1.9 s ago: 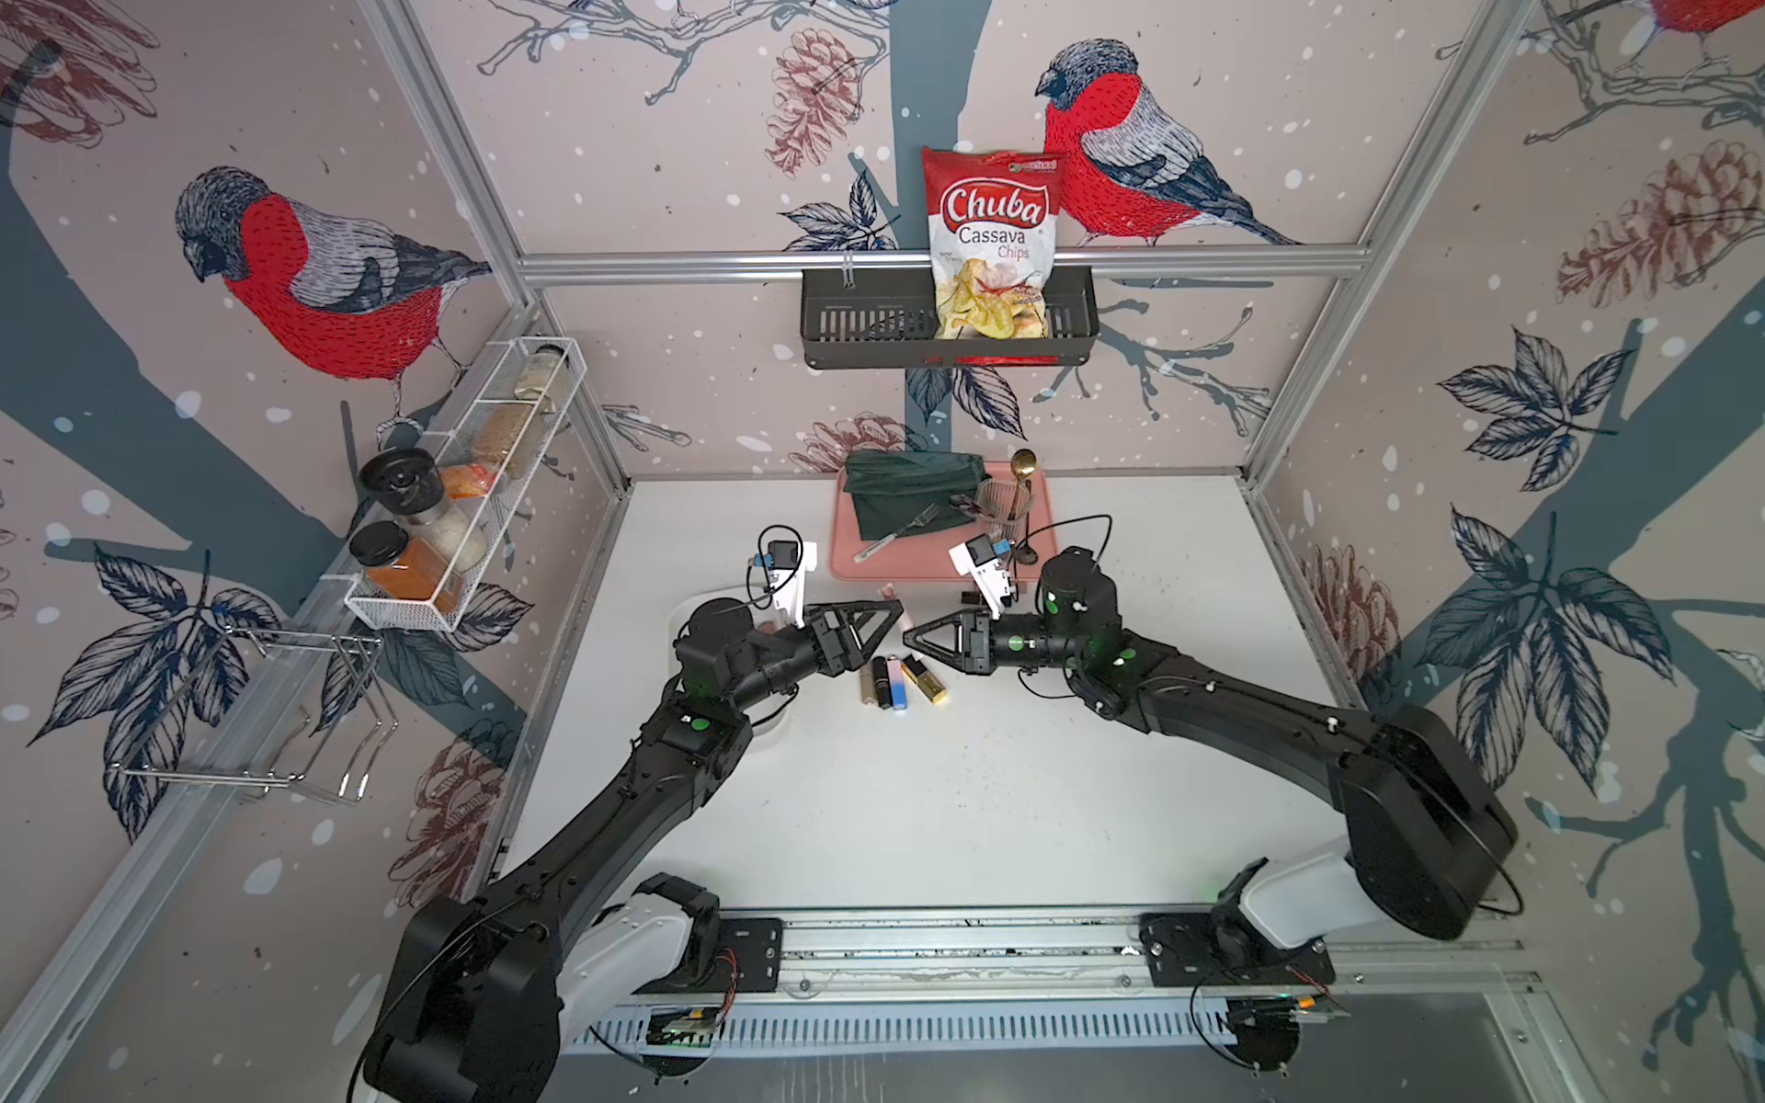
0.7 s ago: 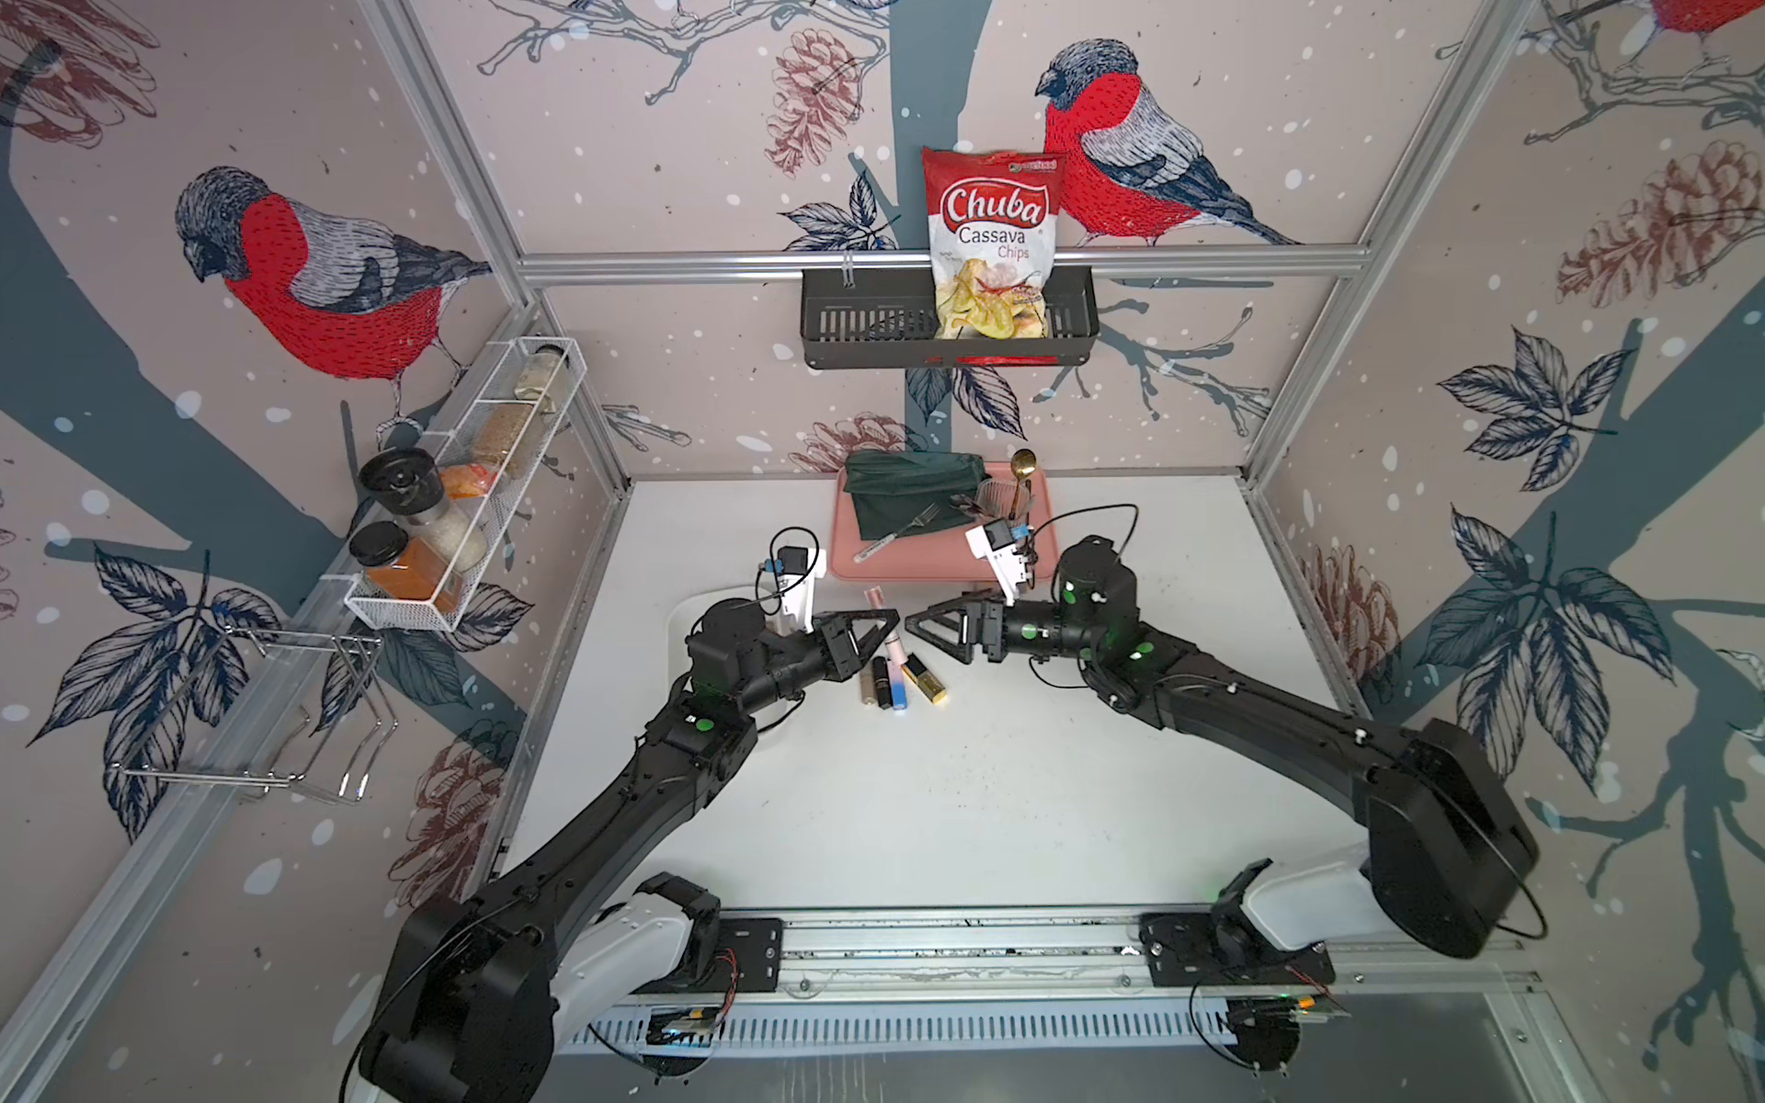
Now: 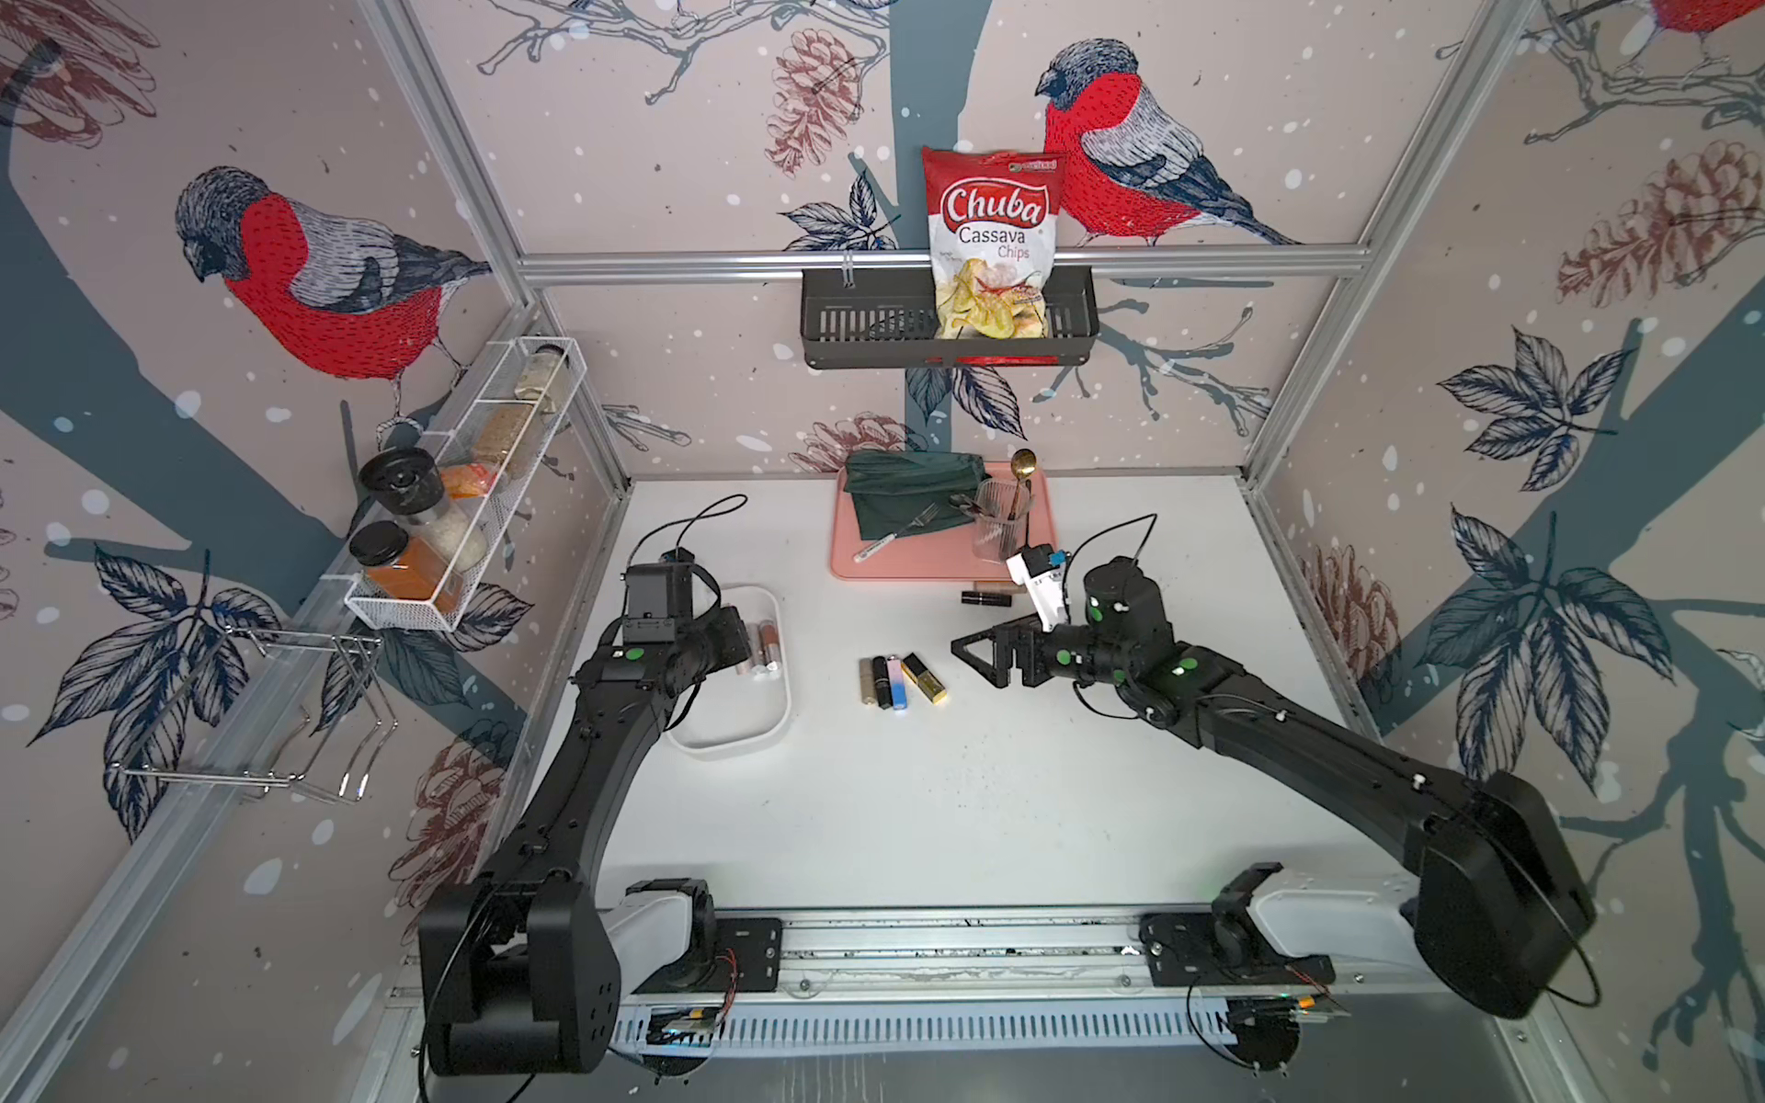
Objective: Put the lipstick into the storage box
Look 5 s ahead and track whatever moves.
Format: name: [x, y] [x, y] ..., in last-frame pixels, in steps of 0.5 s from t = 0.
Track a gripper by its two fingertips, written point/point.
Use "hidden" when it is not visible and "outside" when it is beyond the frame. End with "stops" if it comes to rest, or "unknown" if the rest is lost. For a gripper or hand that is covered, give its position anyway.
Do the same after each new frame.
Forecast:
robot's left gripper: [729, 634]/[741, 630] [720, 656]/[732, 653] [724, 659]/[736, 656] [723, 652]/[747, 643] [763, 612]/[789, 605] [821, 642]/[850, 647] stops
robot's right gripper: [954, 646]/[993, 632] [951, 651]/[993, 636] [953, 654]/[996, 639] [953, 650]/[998, 636] [993, 595]/[1049, 597] [979, 597]/[1033, 595] [976, 594]/[1029, 592] [966, 600]/[1018, 597] [950, 619]/[999, 615] [940, 624]/[990, 614] [945, 633]/[981, 622]

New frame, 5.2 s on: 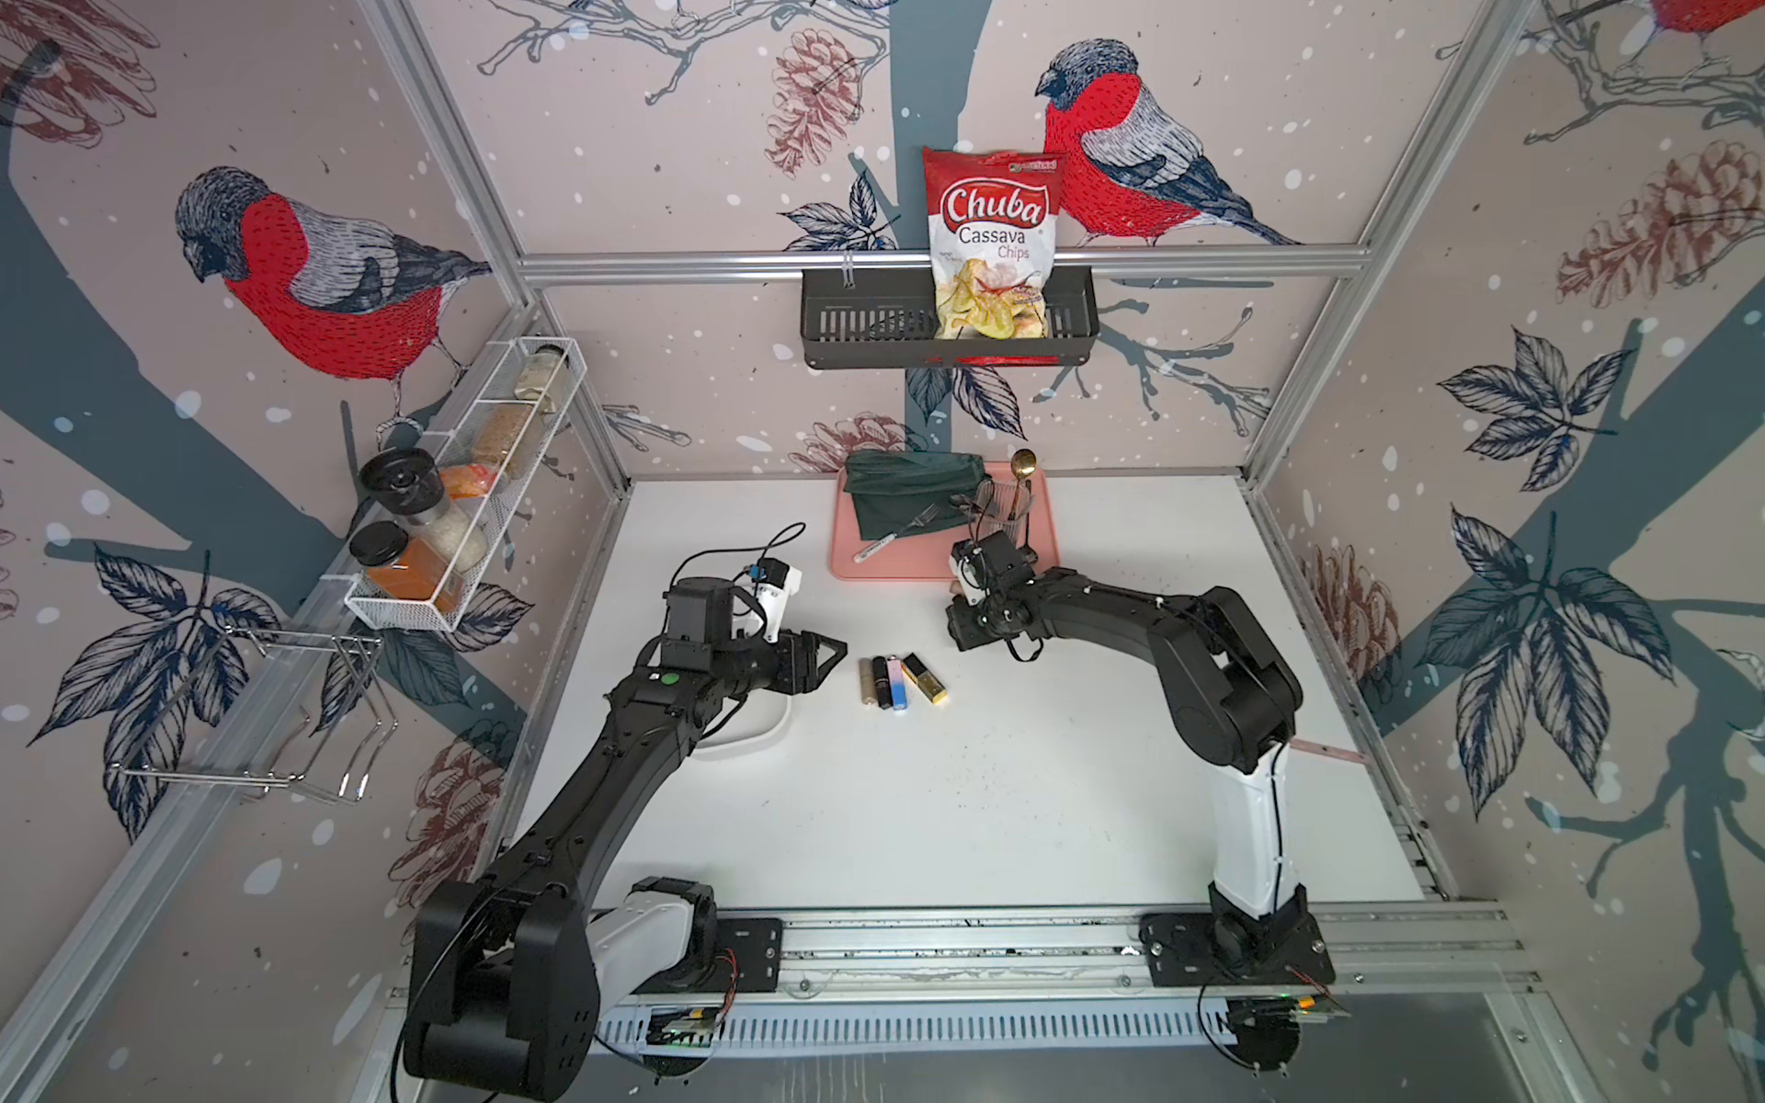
slim black lipstick: [968, 618] [967, 612] [966, 607] [965, 601] [913, 615] [902, 621] [902, 626] [900, 635] [773, 644] [724, 674] [722, 681]
robot's left gripper: [815, 644]/[845, 649] [814, 644]/[845, 649] [814, 644]/[845, 649] [835, 634]/[860, 636] [890, 613]/[908, 615] [885, 596]/[902, 597] [893, 601]/[901, 600] [894, 606]/[902, 606] [749, 598]/[763, 593] [713, 656]/[727, 653] [703, 659]/[727, 655]
robot's right gripper: [949, 632]/[979, 621] [954, 629]/[975, 621] [959, 628]/[970, 624] [960, 613]/[969, 612] [914, 625]/[918, 623] [897, 636]/[901, 633] [897, 637]/[901, 634] [892, 623]/[907, 612] [947, 604]/[972, 594] [923, 638]/[960, 625] [935, 633]/[983, 618]

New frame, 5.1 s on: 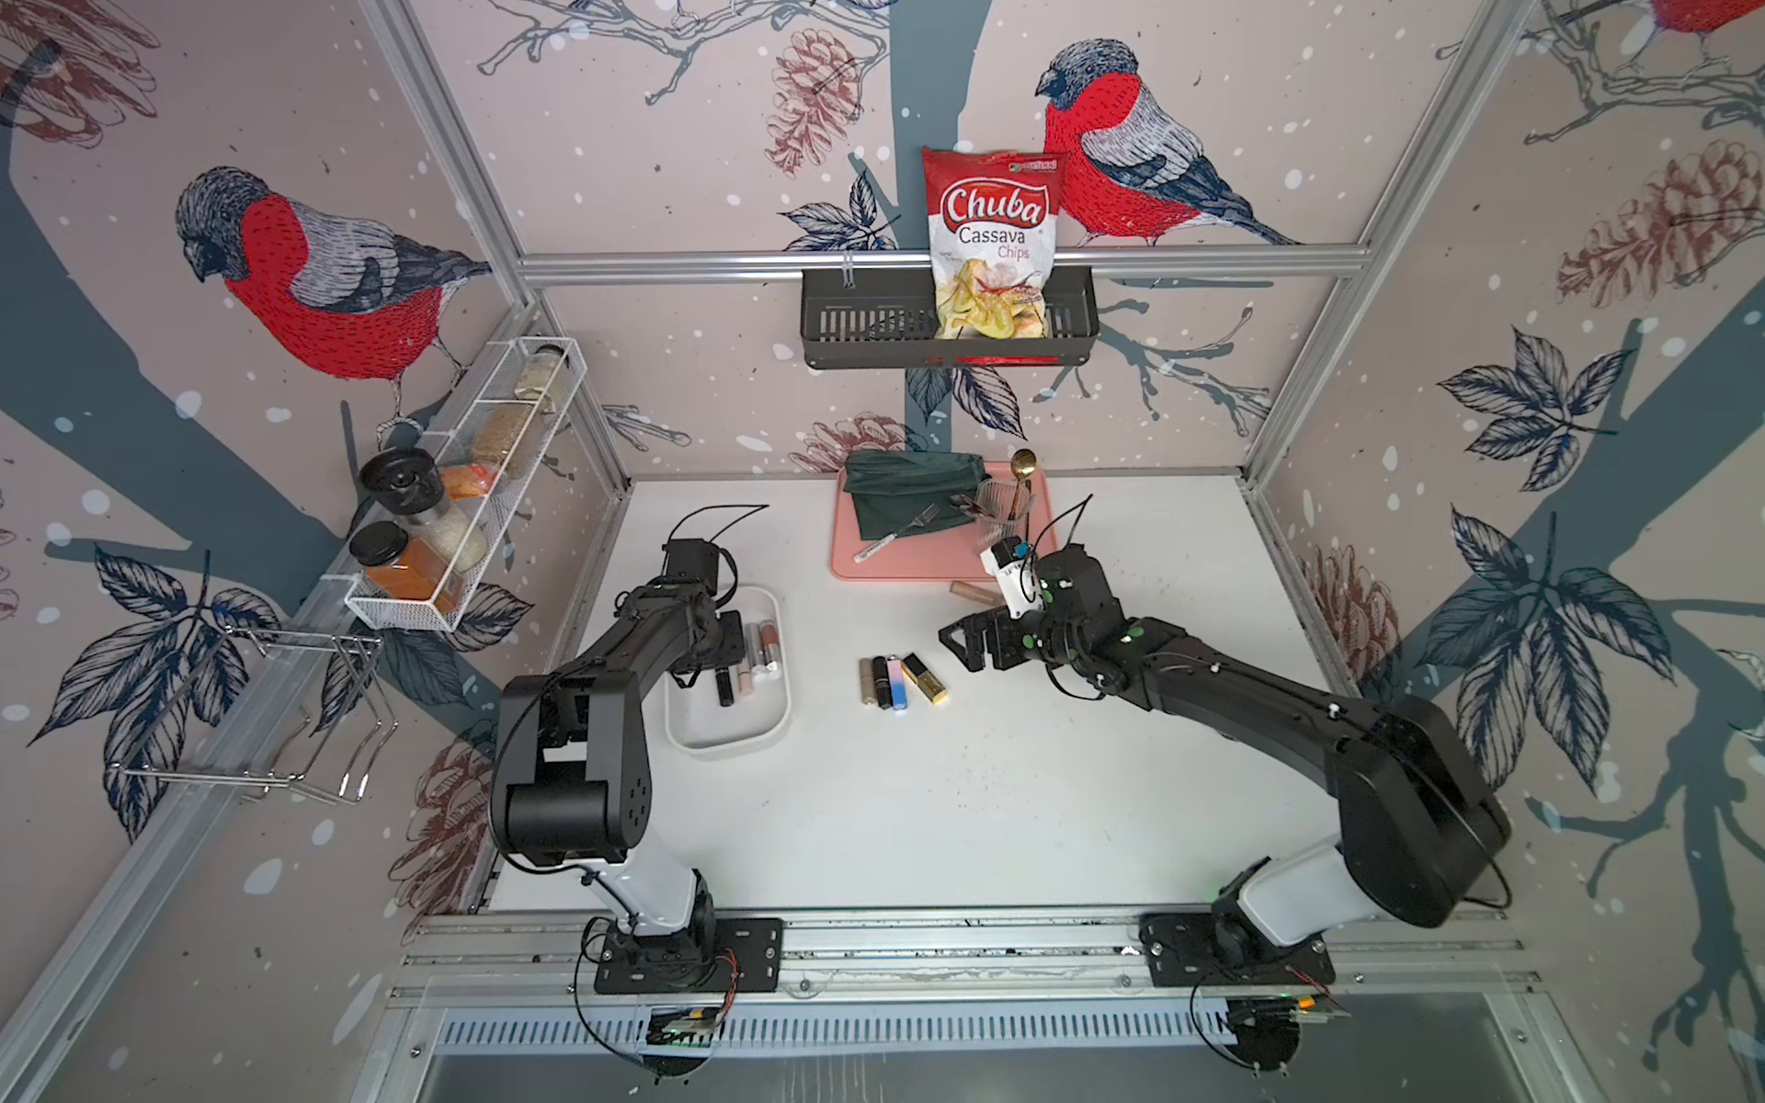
tan lipstick tube: [974, 590] [974, 590] [973, 591] [972, 592] [970, 593] [966, 595] [968, 600] [972, 606] [958, 611] [927, 615] [914, 619]
robot's left gripper: [701, 657]/[730, 651] [744, 615]/[776, 611] [806, 643]/[835, 648] [804, 643]/[834, 649] [801, 644]/[834, 648] [801, 644]/[834, 648] [801, 644]/[834, 649] [807, 645]/[838, 649] [873, 636]/[895, 640] [909, 618]/[930, 620] [909, 610]/[925, 611]
robot's right gripper: [942, 634]/[992, 619] [988, 601]/[1041, 589] [980, 611]/[1031, 597] [967, 606]/[1015, 589] [955, 610]/[990, 594] [962, 613]/[983, 604] [967, 613]/[977, 608] [979, 623]/[990, 620] [965, 623]/[971, 623] [926, 632]/[929, 630] [921, 636]/[924, 634]

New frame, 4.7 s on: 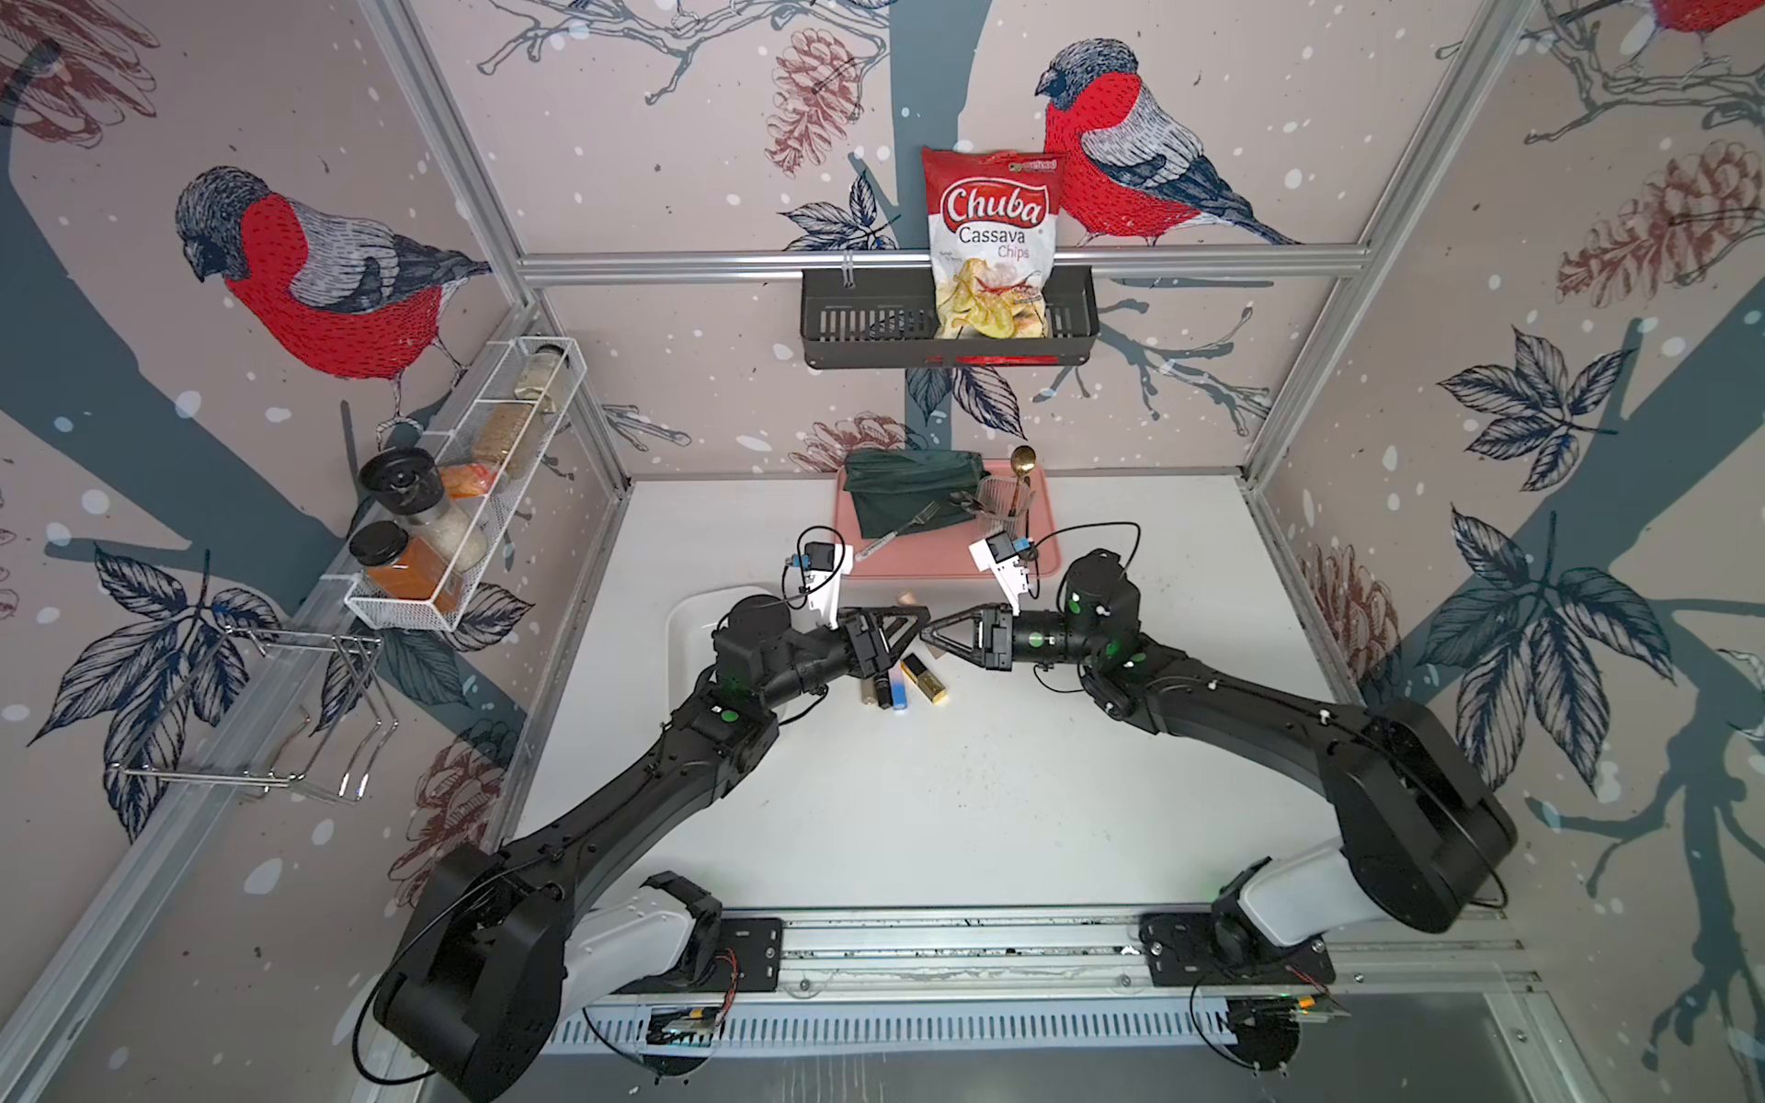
tan lipstick tube: [916, 618] [912, 621] [901, 625] hidden [698, 692] [695, 692] [697, 690] [698, 689] hidden hidden hidden
robot's left gripper: [908, 612]/[927, 614] [914, 612]/[925, 612] [908, 611]/[917, 611] [730, 623]/[746, 621] [700, 671]/[715, 670] [688, 679]/[709, 678] [696, 663]/[728, 659] [766, 651]/[796, 649] [795, 654]/[822, 655] stops
robot's right gripper: [922, 633]/[924, 632] [921, 636]/[923, 635] [944, 614]/[948, 608] [948, 635]/[964, 626] [902, 687]/[922, 673] [901, 689]/[923, 675] [914, 675]/[942, 661] [934, 694]/[969, 676] stops

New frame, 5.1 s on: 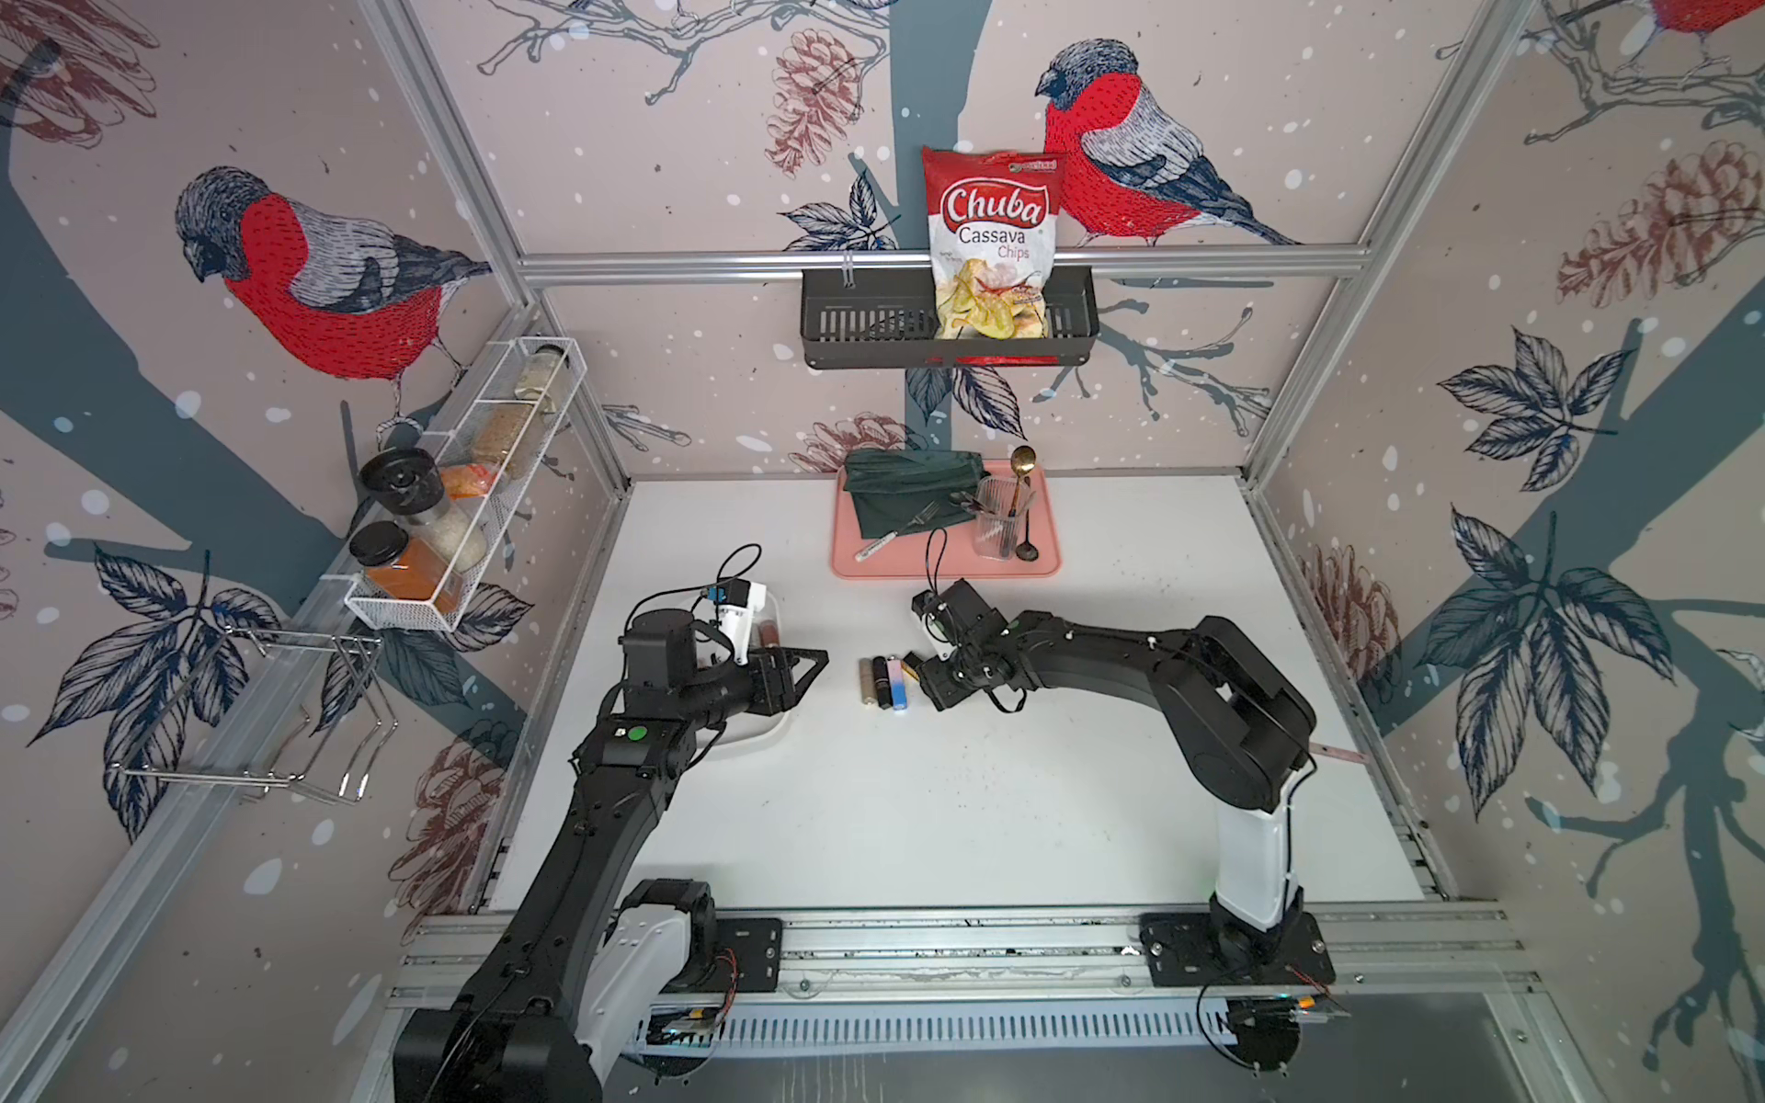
black and gold lipstick: [924, 676] [932, 663] [956, 647] [968, 625] [957, 607] [940, 615] [934, 618] [905, 616] [797, 598] hidden [716, 683]
robot's left gripper: [798, 655]/[826, 657] [798, 655]/[826, 657] [799, 655]/[828, 656] [846, 645]/[866, 645] [898, 638]/[917, 641] [924, 610]/[943, 613] [940, 610]/[946, 610] [940, 616]/[945, 617] [763, 593]/[775, 586] [711, 642]/[729, 637] [715, 675]/[732, 671]
robot's right gripper: [923, 689]/[955, 669] [930, 681]/[945, 672] [957, 663]/[971, 659] [973, 638]/[979, 640] [969, 624]/[966, 627] [957, 634]/[952, 637] [946, 638]/[943, 639] [951, 625]/[945, 627] [989, 616]/[987, 615] [988, 634]/[989, 633] [988, 639]/[990, 638]

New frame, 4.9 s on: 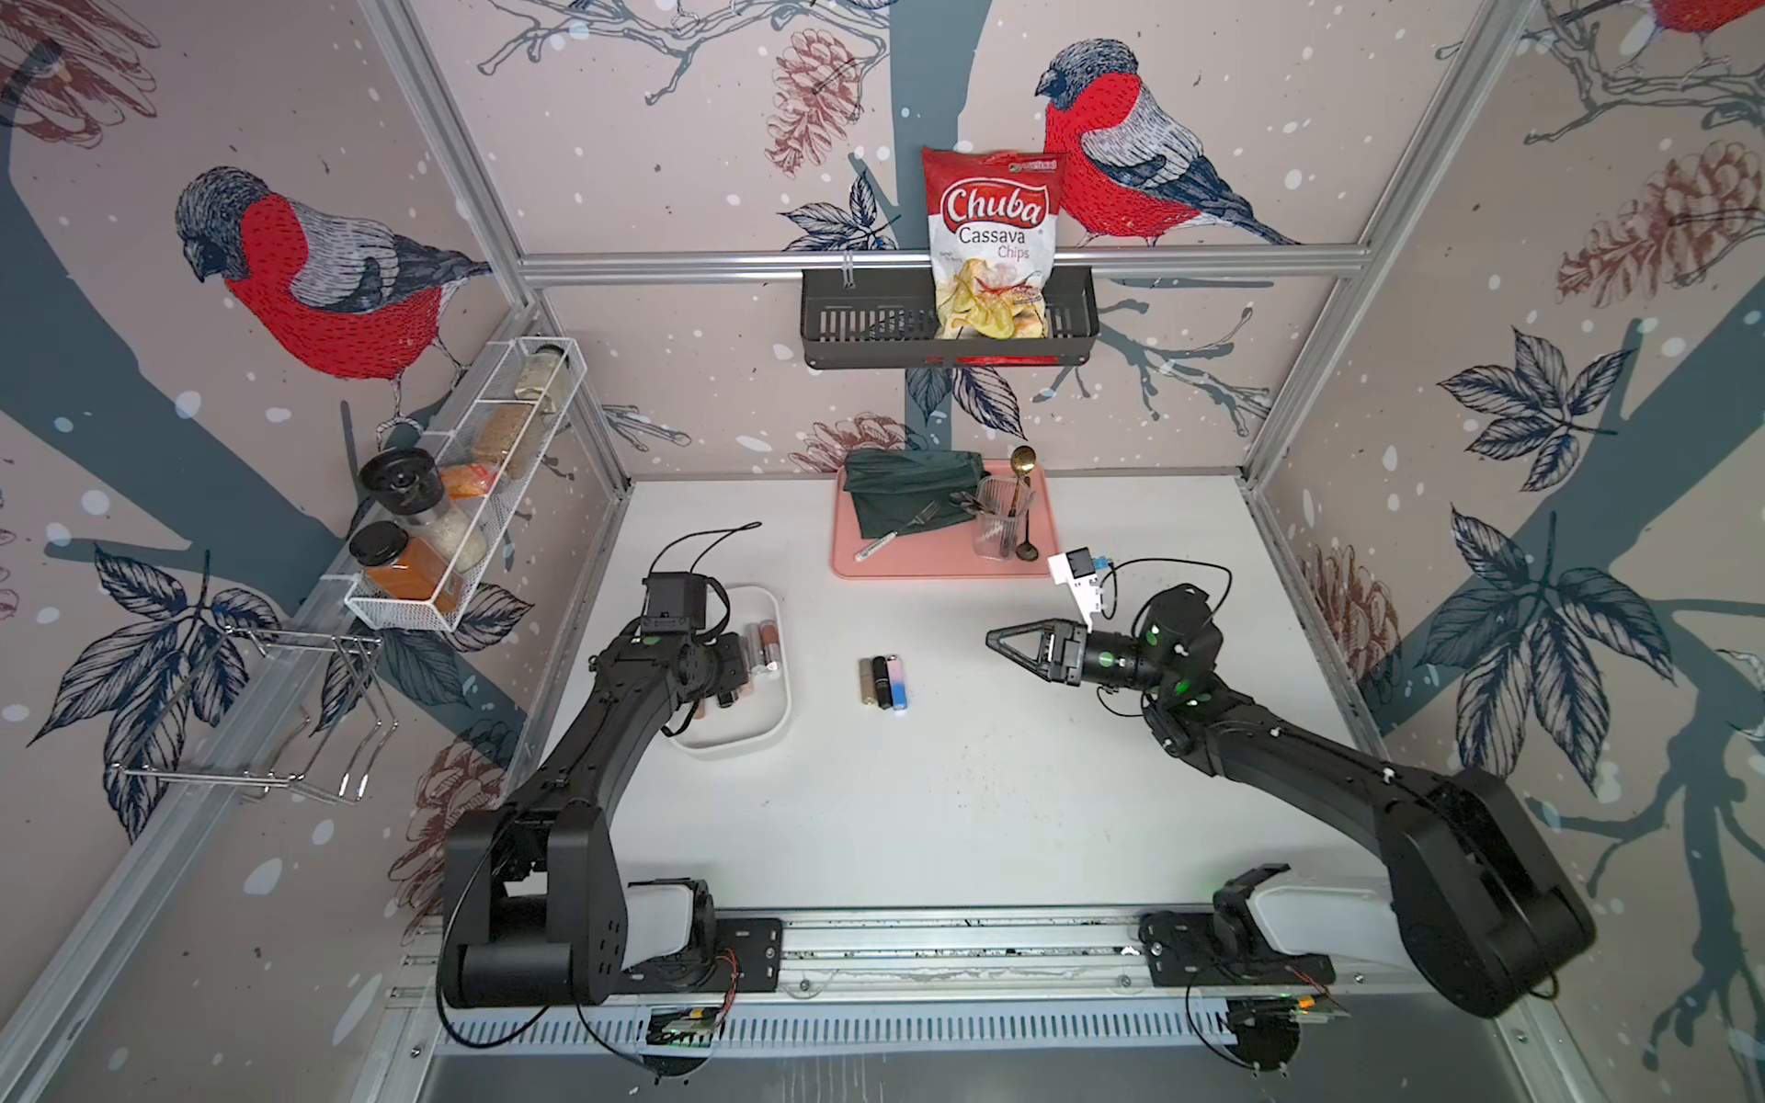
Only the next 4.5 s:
robot's left gripper: [717, 672]/[733, 667] [706, 670]/[722, 667] [692, 670]/[720, 664] [697, 639]/[728, 632] [747, 621]/[777, 618] [788, 626]/[822, 629] [775, 660]/[814, 662] stops
robot's right gripper: [988, 638]/[990, 637] [988, 645]/[991, 646] [990, 656]/[994, 657] [978, 689]/[992, 683] [979, 672]/[1005, 667] [935, 690]/[970, 683] [888, 695]/[919, 684] [888, 695]/[914, 686] [892, 695]/[916, 686] [905, 696]/[929, 686]

